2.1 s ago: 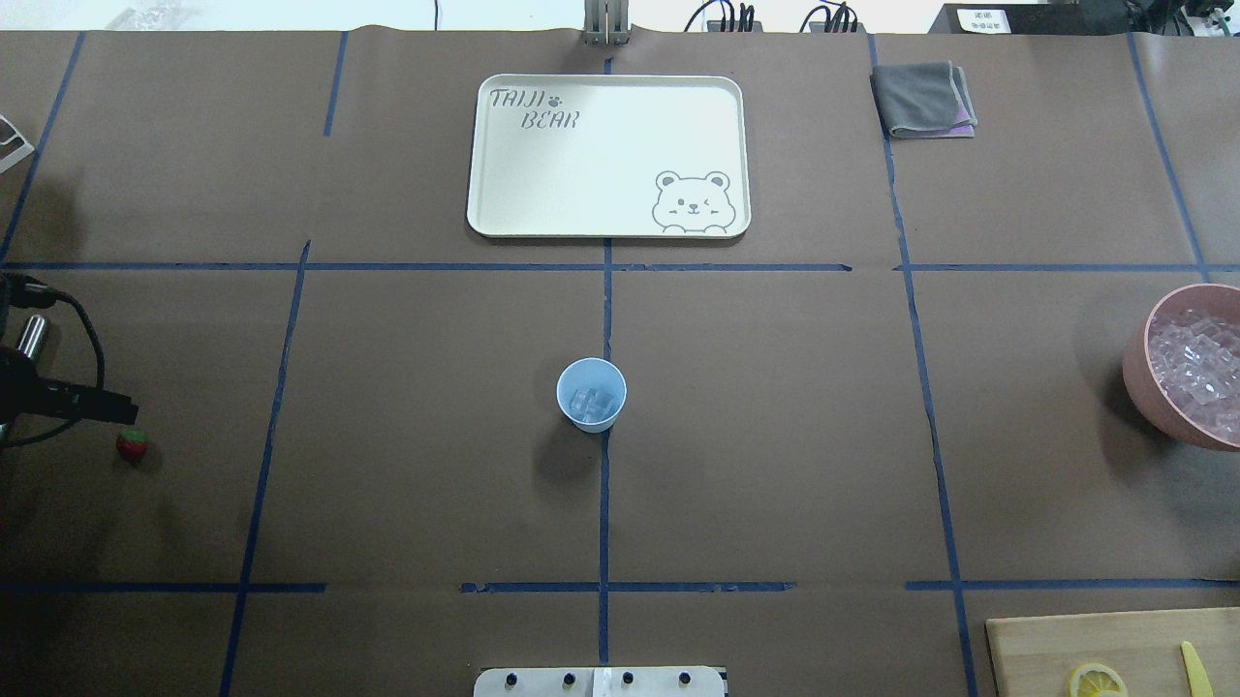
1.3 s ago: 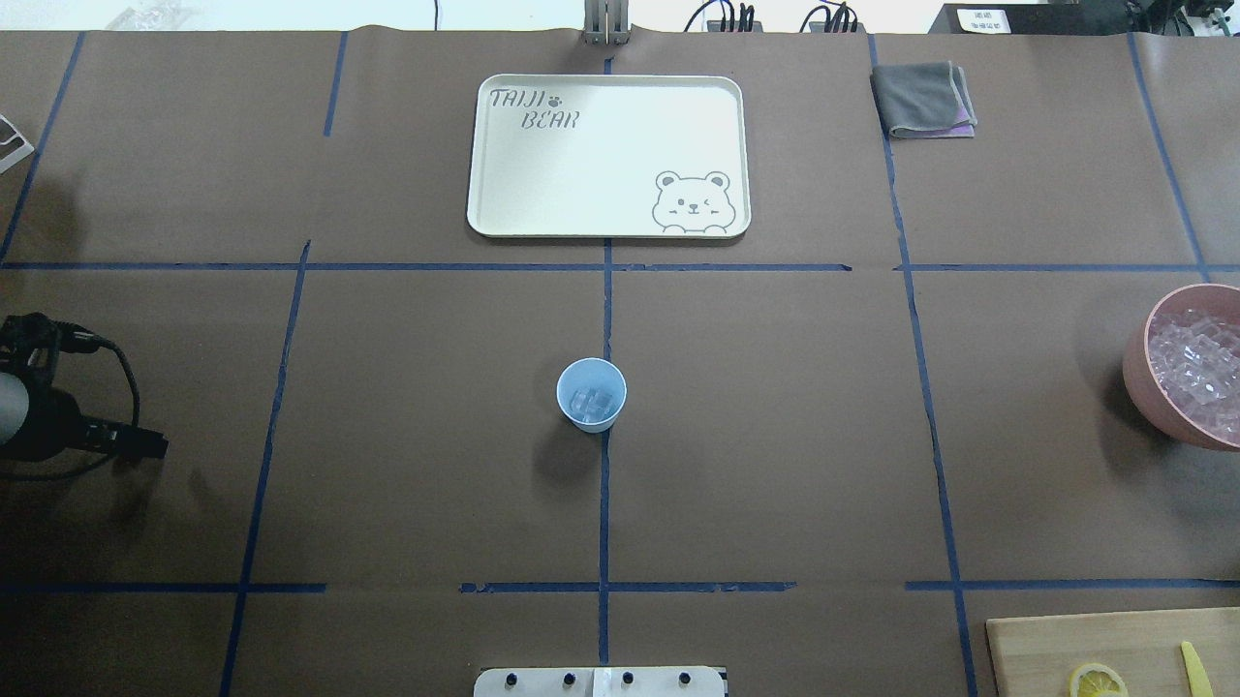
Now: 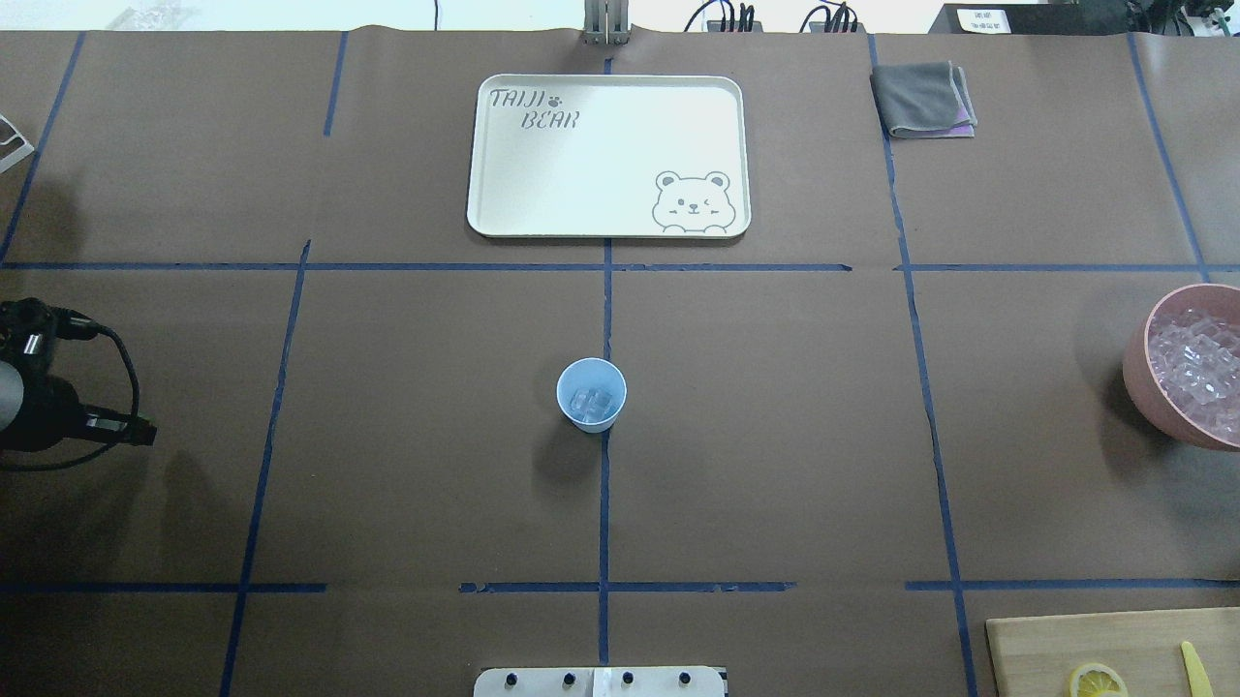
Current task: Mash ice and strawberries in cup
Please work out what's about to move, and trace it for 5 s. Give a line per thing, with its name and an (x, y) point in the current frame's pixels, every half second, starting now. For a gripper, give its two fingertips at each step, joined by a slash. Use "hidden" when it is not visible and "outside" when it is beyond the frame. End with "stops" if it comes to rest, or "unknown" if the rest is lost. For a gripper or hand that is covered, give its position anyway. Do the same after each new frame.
red strawberry: hidden hidden (309, 376) (513, 381) (596, 368) (608, 368) (594, 382) (587, 398) stops
robot's left gripper: (127, 416)/(151, 419) (175, 373)/(204, 378) (315, 377)/(346, 379) (499, 386)/(529, 383) (588, 371)/(616, 367) (592, 374)/(618, 370) (580, 384)/(606, 381) (573, 391)/(628, 384) (535, 393)/(615, 385) (373, 350)/(453, 359) (142, 271)/(223, 288)

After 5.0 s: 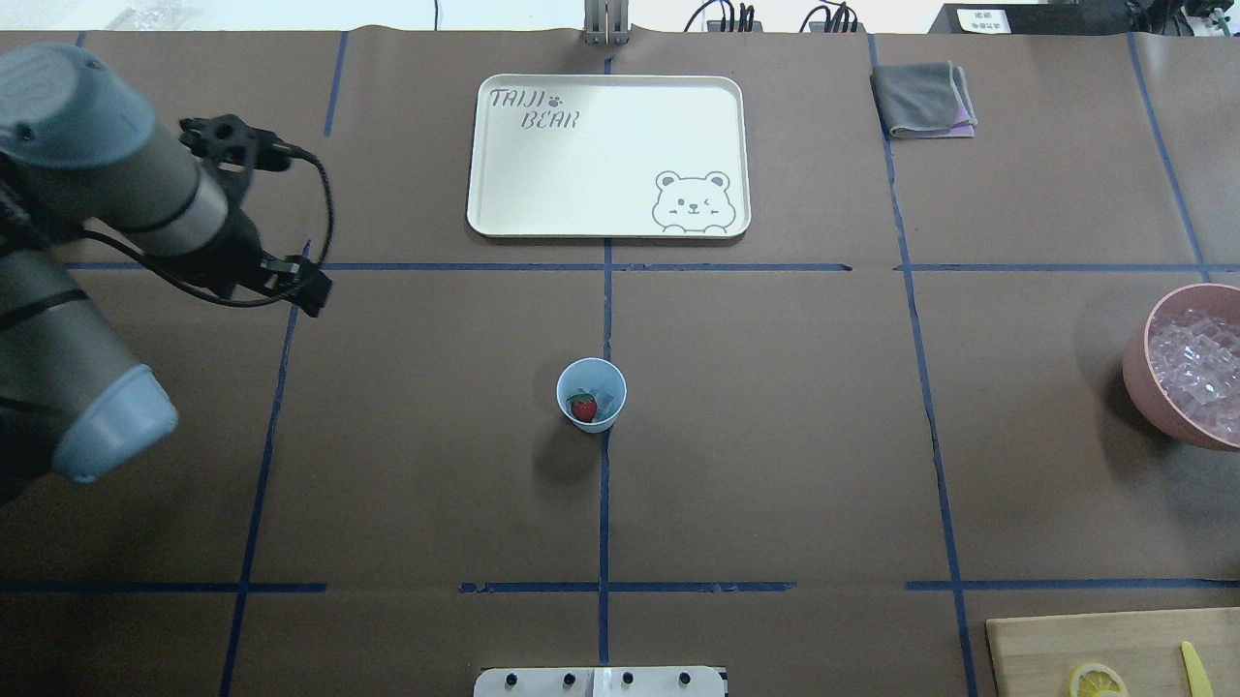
steel muddler with black tip: hidden (14, 381) (14, 381) (14, 381) (14, 381) (14, 381) (22, 390) (41, 381) (72, 331) (117, 257) (180, 192)
robot's left gripper: (140, 271)/(221, 288) outside/(65, 288) outside/(36, 315) outside/(32, 326) outside/(35, 337) (5, 348)/(71, 350) (26, 353)/(73, 354) (53, 346)/(72, 347) (82, 283)/(100, 287) (143, 200)/(159, 210) (229, 122)/(243, 135)

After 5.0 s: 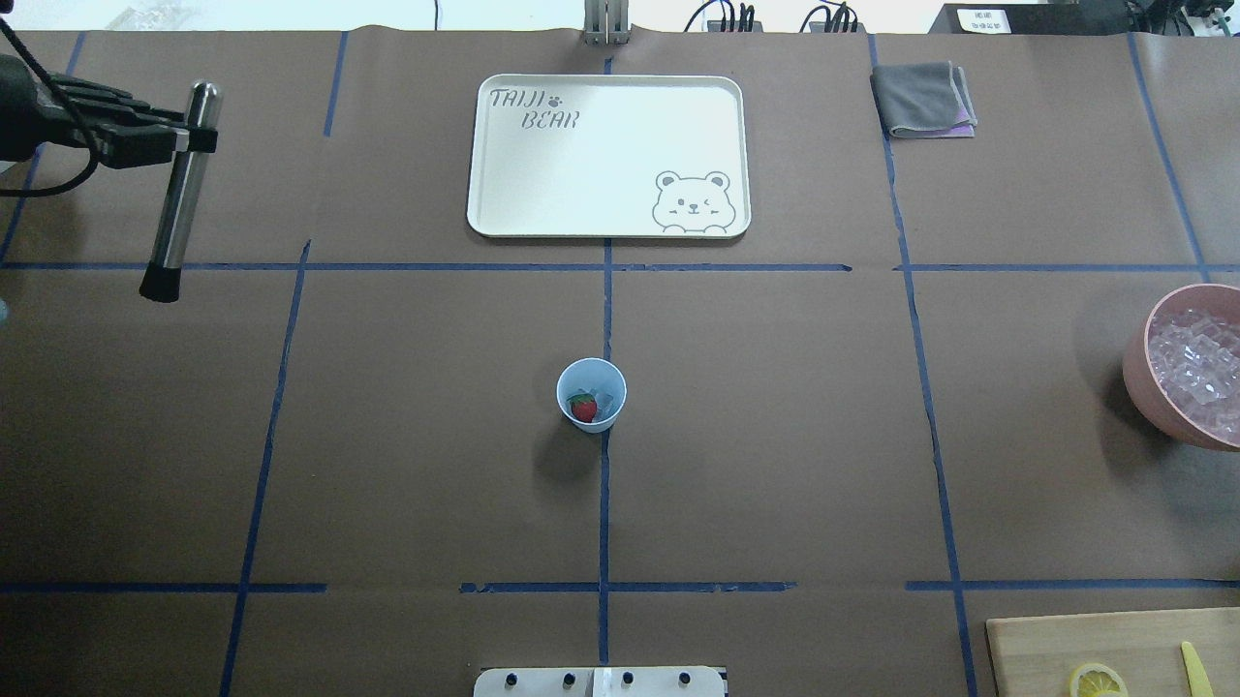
steel muddler with black tip: (180, 192) (359, 194) (492, 244) (574, 303) (590, 330) (592, 330) (591, 323) (589, 317) (591, 301) (578, 305) (488, 325)
robot's left gripper: (231, 122)/(244, 135) (438, 152)/(448, 173) (562, 204)/(572, 232) (594, 275)/(604, 302) (602, 289)/(613, 314) (598, 307)/(608, 331) (597, 324)/(606, 348) (595, 288)/(606, 313) (609, 250)/(622, 276) (613, 246)/(632, 272) (531, 268)/(550, 291)

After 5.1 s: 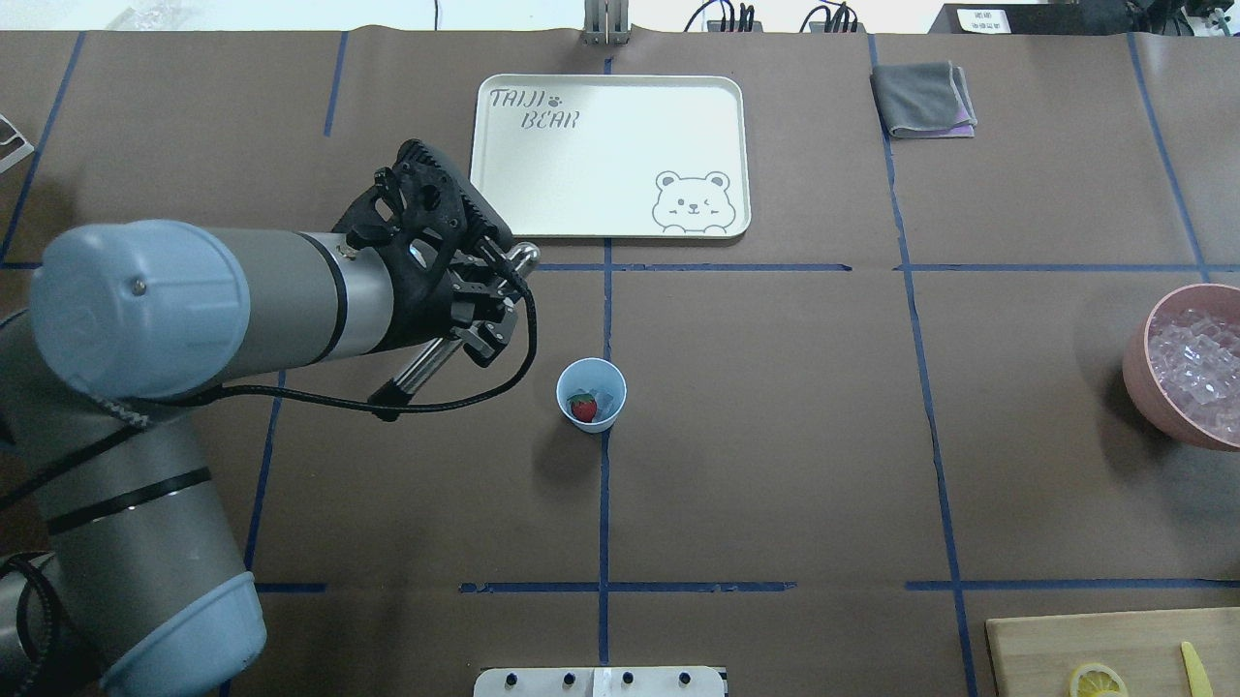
steel muddler with black tip: (457, 331) (260, 324) (97, 296) hidden hidden hidden hidden hidden (2, 368) stops
robot's left gripper: (491, 274)/(510, 297) (309, 264)/(331, 282) (122, 239)/(149, 251) outside/(30, 269) outside/(9, 305) outside/(9, 342) outside/(5, 356) outside/(13, 355) outside/(34, 351) outside outside

